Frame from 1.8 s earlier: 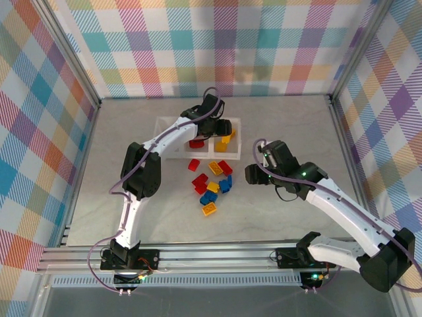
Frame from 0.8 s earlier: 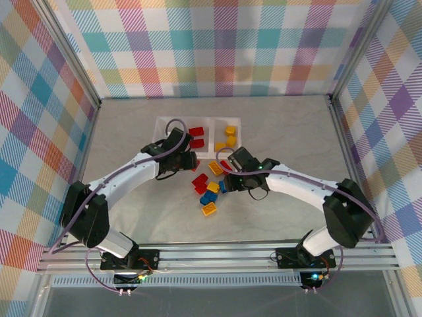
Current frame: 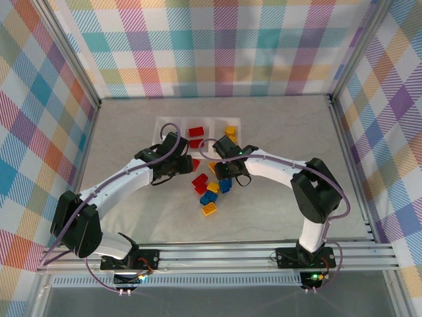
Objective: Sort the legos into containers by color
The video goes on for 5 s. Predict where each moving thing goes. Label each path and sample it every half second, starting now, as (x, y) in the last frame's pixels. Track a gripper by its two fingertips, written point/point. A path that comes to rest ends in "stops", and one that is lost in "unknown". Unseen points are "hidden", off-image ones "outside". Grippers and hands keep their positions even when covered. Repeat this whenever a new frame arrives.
red lego brick: hidden hidden hidden hidden hidden (196, 128) (197, 133) (198, 140) stops
robot's left gripper: (175, 166)/(188, 165) (173, 166)/(186, 165) (170, 167)/(184, 165) (169, 166)/(183, 164) (167, 166)/(181, 164) (163, 166)/(178, 164) (163, 166)/(178, 164) (168, 170)/(182, 169) (186, 190)/(200, 190) (198, 207)/(211, 208) (199, 210)/(213, 212)
robot's right gripper: (221, 173)/(232, 169) (224, 173)/(234, 168) (225, 170)/(230, 168) (227, 167)/(232, 164) (214, 150)/(219, 148) (199, 138)/(204, 136) (194, 128)/(206, 124) (215, 147)/(229, 144) (231, 160)/(246, 156) (234, 163)/(250, 159) (235, 163)/(250, 160)

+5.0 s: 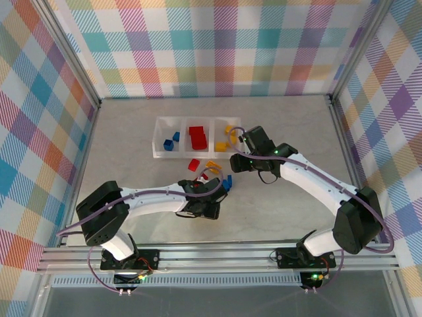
narrow blue lego brick: (229, 180) (229, 180) (229, 180) (229, 180) (229, 180) hidden hidden (249, 163) stops
square blue lego brick: (224, 186) hidden hidden hidden hidden hidden hidden hidden hidden hidden (224, 175)
robot's left gripper: (199, 210)/(213, 212) (204, 209)/(217, 212) (205, 208)/(220, 212) (207, 207)/(221, 210) (210, 208)/(221, 211) (211, 204)/(221, 206) (214, 197)/(228, 201) (227, 201)/(241, 207) (234, 204)/(246, 211) (236, 204)/(242, 207) (230, 166)/(235, 169)
robot's right gripper: (235, 163)/(250, 160) (235, 164)/(251, 161) (235, 164)/(251, 161) (235, 166)/(253, 162) (236, 166)/(254, 163) (241, 164)/(259, 161) (248, 167)/(266, 165) (258, 163)/(277, 164) (260, 163)/(280, 165) (267, 165)/(287, 169) (268, 164)/(286, 168)

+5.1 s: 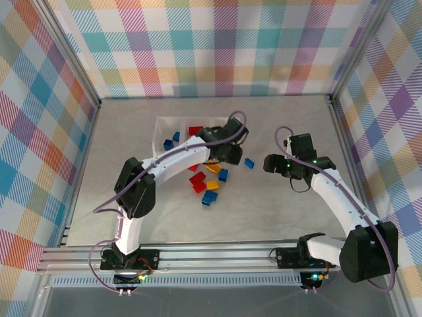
narrow blue lego brick: (249, 163) (249, 163) (249, 163) hidden hidden hidden hidden hidden (171, 139) stops
robot's left gripper: (229, 155)/(235, 157) (225, 133)/(231, 134) (217, 136)/(229, 139) (185, 156)/(200, 157) (174, 159)/(190, 159) (165, 158)/(183, 157) (159, 159)/(177, 158) (156, 163)/(174, 161) (166, 173)/(183, 173) (191, 190)/(208, 193) (198, 197)/(213, 202)
robot's right gripper: (267, 165)/(285, 169) (256, 171)/(273, 171) (251, 173)/(267, 172) (248, 166)/(259, 164) (246, 164)/(250, 163) (240, 168)/(243, 167) (191, 140)/(194, 139) (167, 128)/(174, 127) (182, 136)/(193, 134) (232, 144)/(246, 143) (244, 152)/(259, 152)

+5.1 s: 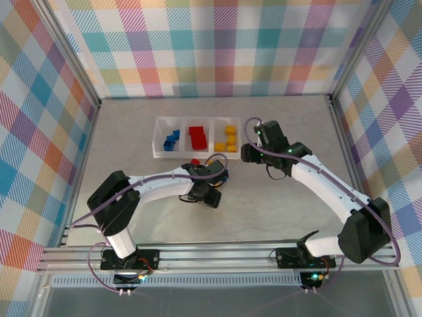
robot's left gripper: (199, 198)/(213, 202) (202, 200)/(210, 203) (202, 192)/(208, 194) (180, 146)/(186, 146) (167, 131)/(173, 130) (161, 134)/(173, 132) (154, 146)/(168, 144) (150, 150)/(165, 148) (147, 157)/(162, 155) (144, 161)/(159, 157) (141, 162)/(157, 157)
robot's right gripper: (245, 152)/(260, 152) (247, 154)/(262, 154) (249, 156)/(264, 156) (244, 163)/(258, 163) (226, 177)/(240, 176) (219, 172)/(233, 171) (219, 175)/(232, 174) (221, 174)/(230, 174) (222, 174)/(229, 173) (217, 161)/(224, 159) (189, 142)/(195, 140)

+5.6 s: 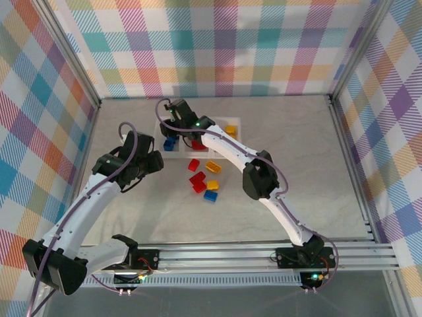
wide blue lego brick: (211, 195) (211, 195) (211, 195) hidden hidden hidden hidden hidden hidden (167, 127) (169, 136)
robot's left gripper: (141, 165)/(157, 160) (142, 166)/(159, 161) (168, 181)/(184, 180) (194, 193)/(210, 195) (203, 196)/(219, 200) (205, 193)/(220, 197) (207, 194)/(216, 197) (205, 184)/(214, 186) (175, 144)/(185, 143) (162, 127)/(171, 125) (158, 133)/(172, 130)
robot's right gripper: (163, 128)/(171, 126) (165, 130)/(177, 126) (206, 136)/(219, 134) (228, 161)/(242, 159) (233, 159)/(247, 158) (233, 159)/(247, 158) (241, 158)/(256, 158) (248, 160)/(263, 161) (246, 167)/(261, 167) (235, 177)/(250, 175) (225, 185)/(239, 181)

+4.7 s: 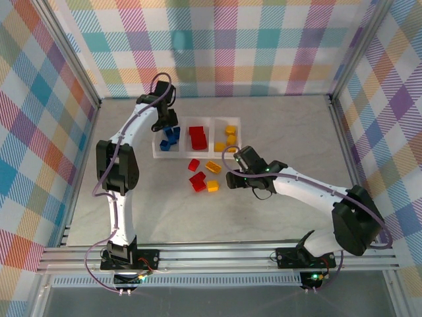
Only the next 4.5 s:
wide blue lego brick: (167, 127) (168, 139) stops
square yellow lego brick: (212, 186) (212, 186) (212, 186) hidden hidden hidden hidden (223, 135) stops
robot's left gripper: (162, 125)/(171, 123) (153, 140)/(168, 136) (150, 160)/(165, 155) (152, 161)/(168, 156) (152, 161)/(168, 157) (154, 162)/(170, 158) (158, 163)/(175, 160) (168, 170)/(185, 168) (182, 187)/(201, 185) (191, 192)/(209, 190)
robot's right gripper: (231, 179)/(245, 177) (218, 185)/(233, 181) (208, 184)/(222, 179) (207, 185)/(220, 182) (209, 186)/(217, 183) (215, 154)/(224, 151) (219, 131)/(228, 130) (215, 125)/(229, 123) (227, 135)/(242, 133) (237, 154)/(252, 152)

